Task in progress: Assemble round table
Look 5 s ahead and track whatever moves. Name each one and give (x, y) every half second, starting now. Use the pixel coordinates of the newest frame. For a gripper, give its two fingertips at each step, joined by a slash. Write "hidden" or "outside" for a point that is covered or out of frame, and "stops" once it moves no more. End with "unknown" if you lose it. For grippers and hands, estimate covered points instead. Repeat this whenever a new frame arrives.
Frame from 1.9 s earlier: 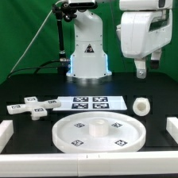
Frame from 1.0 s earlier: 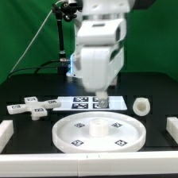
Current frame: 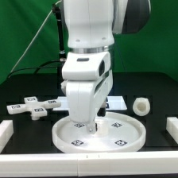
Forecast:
white round tabletop: (99, 133) (99, 133) (98, 133) (105, 134) (123, 135) (127, 136) stops
gripper: (92, 132)/(100, 118) (92, 141)/(100, 126) (94, 138)/(99, 128) (99, 138)/(103, 129) (120, 141)/(122, 131) (123, 141)/(125, 131) (115, 124)/(122, 113) (116, 107)/(130, 100) (114, 108)/(132, 101) (125, 107)/(153, 103) (127, 106)/(155, 104)

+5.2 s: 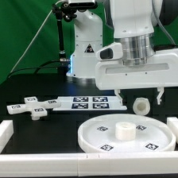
white cylindrical table leg: (141, 106) (141, 106) (141, 106) (141, 106) (141, 106) (141, 106) (141, 86) (141, 88) (140, 91) (135, 91) (126, 93)
gripper: (127, 106)/(155, 105) (127, 108)/(154, 107) (130, 106)/(156, 106) (129, 106)/(155, 106) (128, 110)/(154, 109) (134, 110)/(150, 109) (133, 88)/(151, 85) (135, 93)/(153, 90) (132, 88)/(151, 84) (125, 92)/(145, 88) (114, 84)/(135, 80)

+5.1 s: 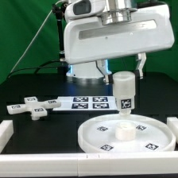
white cylindrical table leg: (124, 93) (123, 98) (125, 101) (127, 103) (126, 105) (126, 107) (125, 109) stops
gripper: (111, 84)/(133, 81) (114, 84)/(135, 82) (114, 91)/(134, 89) (117, 91)/(136, 89) (117, 91)/(136, 89) (117, 97)/(136, 94) (116, 98)/(135, 96) (109, 94)/(140, 91) (111, 92)/(142, 87) (111, 94)/(142, 85) (108, 100)/(140, 92)

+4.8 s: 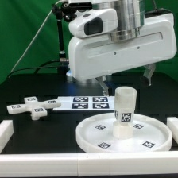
white round tabletop: (124, 134) (124, 134) (124, 134) (125, 134) (127, 135) (128, 137) stops
gripper: (111, 96)/(142, 88) (108, 103)/(138, 96) (109, 104)/(139, 96) (115, 102)/(134, 98) (112, 102)/(133, 100) (113, 99)/(131, 99) (115, 98)/(128, 100) (126, 97)/(129, 101) (128, 97)/(125, 103) (124, 98)/(129, 104) (117, 99)/(137, 102)

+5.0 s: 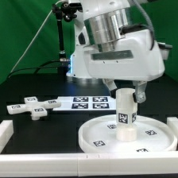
white cylindrical table leg: (127, 111) (127, 111) (127, 112) (127, 112) (127, 112) (127, 112) (127, 112) (128, 112) (132, 111) stops
gripper: (117, 99)/(137, 102) (117, 102)/(149, 100) (116, 104)/(149, 98) (117, 107)/(145, 98) (120, 109)/(137, 99) (122, 110)/(128, 100) (127, 110)/(120, 101) (124, 109)/(119, 102) (116, 107)/(116, 106) (117, 107)/(117, 106) (120, 111)/(116, 103)

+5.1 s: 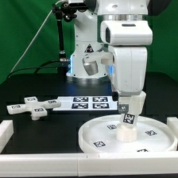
white cylindrical table leg: (132, 111) (132, 111) (131, 111) (130, 111) (128, 110) (129, 110) (127, 111) (126, 111) (128, 111) (129, 111) (128, 113)
gripper: (122, 111)/(116, 102) (137, 111)/(130, 101) (135, 110)/(130, 103) (133, 110)/(131, 103) (125, 110)/(135, 104) (122, 109)/(138, 105) (116, 109)/(137, 106) (115, 108)/(136, 108) (121, 107)/(137, 110) (125, 106)/(135, 111) (122, 105)/(142, 111)

